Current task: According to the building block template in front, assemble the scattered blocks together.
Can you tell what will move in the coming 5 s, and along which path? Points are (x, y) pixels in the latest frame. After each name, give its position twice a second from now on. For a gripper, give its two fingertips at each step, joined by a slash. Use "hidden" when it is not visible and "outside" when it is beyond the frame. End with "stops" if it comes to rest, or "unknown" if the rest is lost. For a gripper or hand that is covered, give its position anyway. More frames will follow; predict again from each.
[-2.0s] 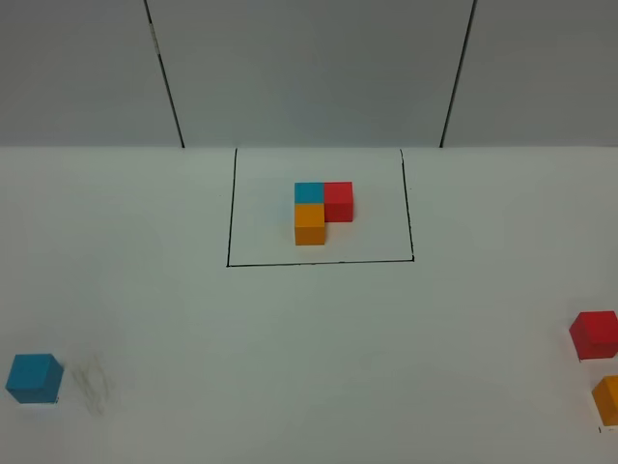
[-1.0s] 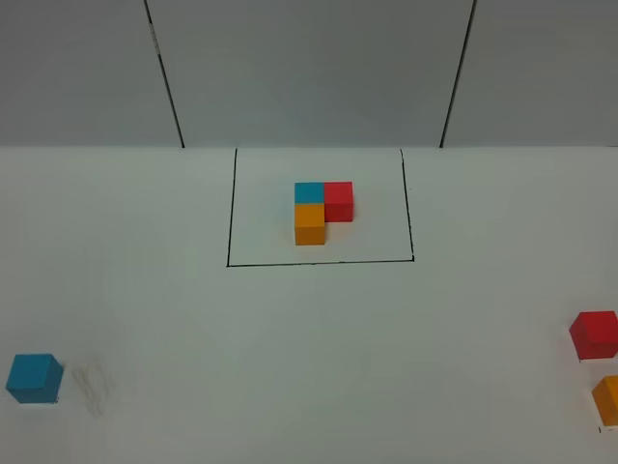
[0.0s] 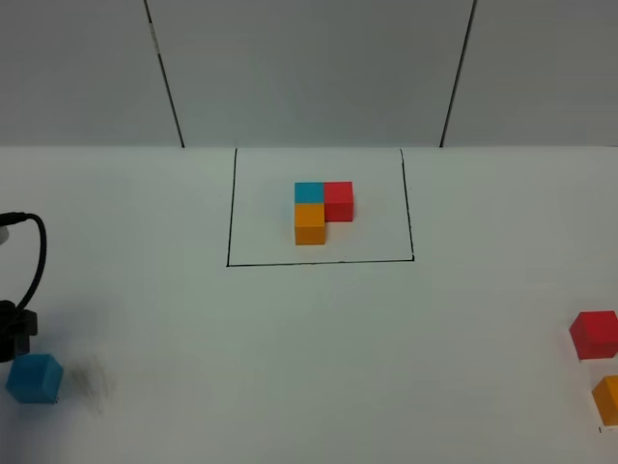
blue cube: (35, 378) (35, 378) (35, 377) (36, 375) (119, 319) (242, 294) (292, 327) (297, 341) stops
left gripper: (19, 354)/(0, 363) (36, 356)/(10, 371) (46, 365)/(25, 380) (45, 364)/(30, 381) (120, 311)/(112, 337) (239, 286)/(236, 318) (289, 316)/(288, 349) (291, 304)/(286, 338) (287, 268)/(276, 303) (218, 208)/(202, 246) (10, 112)/(0, 137)

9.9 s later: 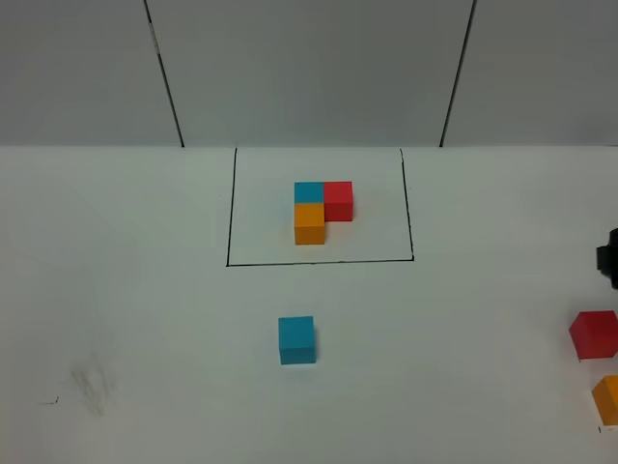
red cube: (596, 334) (596, 334) (596, 334) (584, 329) (515, 294) (443, 286) (385, 309) (355, 318) (338, 320) (329, 325) (326, 325)
right gripper: (616, 284)/(612, 242) (590, 325)/(582, 283) (582, 344)/(574, 304) (581, 340)/(573, 312) (513, 312)/(514, 283) (443, 308)/(446, 277) (389, 329)/(386, 298) (362, 337)/(358, 307) (345, 339)/(342, 309) (335, 343)/(333, 313) (331, 344)/(330, 314)

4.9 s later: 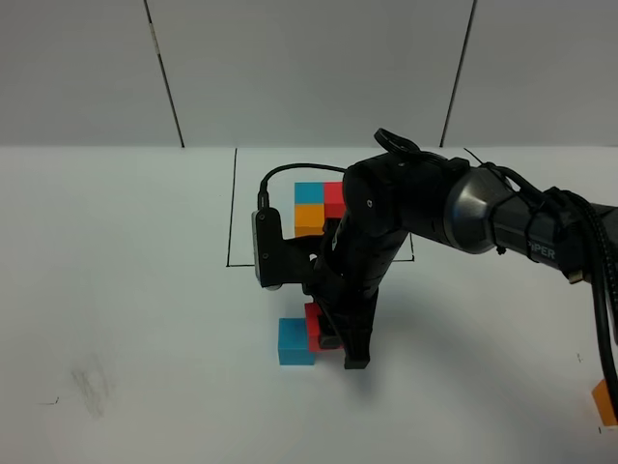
blue cube: (296, 341) (296, 341) (296, 341) (297, 341) (297, 341) (298, 341) (302, 340) (318, 332) stops
red cube: (323, 327) (334, 319) (340, 320) (337, 327) (335, 334) (333, 339) (337, 341) (353, 331) stops
right gripper: (329, 346)/(328, 315) (338, 340)/(337, 309) (344, 340)/(342, 309) (341, 346)/(340, 316) (338, 352)/(337, 322) (337, 358)/(336, 328) (340, 361)/(339, 330) (356, 349)/(353, 319) (357, 351)/(353, 317) (420, 337)/(416, 299) (498, 336)/(499, 305)

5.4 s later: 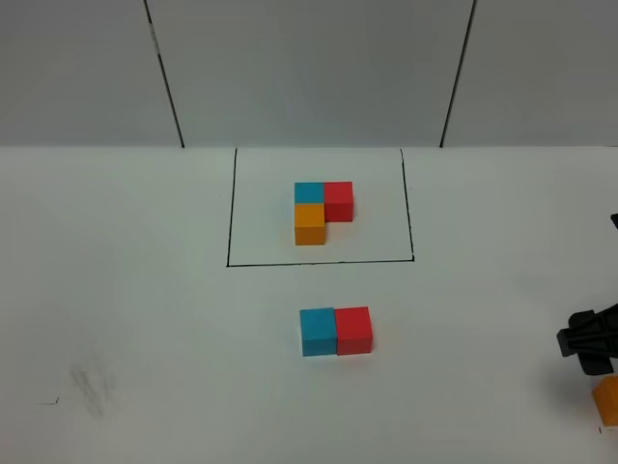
orange cube: (616, 400) (616, 400) (616, 400) (616, 400) (616, 400) (608, 383) (529, 374) (433, 370) (337, 367) (299, 374) (305, 376)
right gripper: (596, 372)/(616, 368) (605, 379)/(616, 375) (596, 390)/(616, 386) (588, 400)/(616, 397) (594, 407)/(616, 404) (587, 390)/(616, 387) (506, 380)/(546, 378) (408, 375)/(455, 374) (310, 371)/(364, 370) (273, 382)/(325, 375) (281, 383)/(330, 376)

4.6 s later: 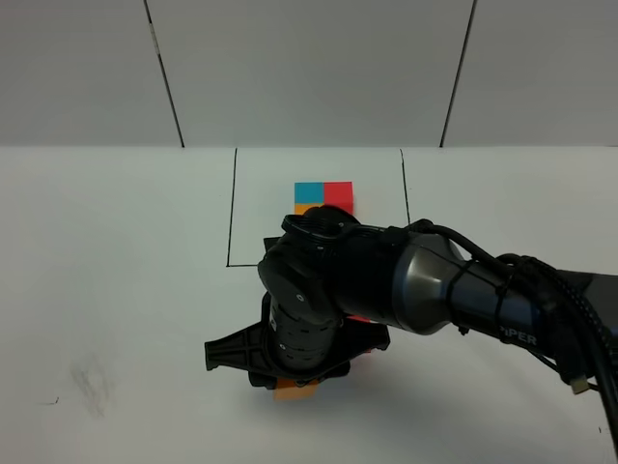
red cube: (353, 331) (353, 331) (353, 331) (353, 330) (353, 329) (355, 327) (358, 325) (360, 323) (363, 321) stops
orange cube: (295, 376) (308, 376) (322, 375) (321, 363) (320, 358) (323, 358) (325, 357) (327, 355) (331, 354) stops
right gripper: (269, 384)/(321, 376) (284, 383)/(333, 377) (298, 382)/(345, 377) (298, 371)/(344, 365) (298, 367)/(344, 361) (301, 367)/(346, 362) (303, 365)/(348, 360) (306, 364)/(350, 358) (310, 363)/(354, 357) stops

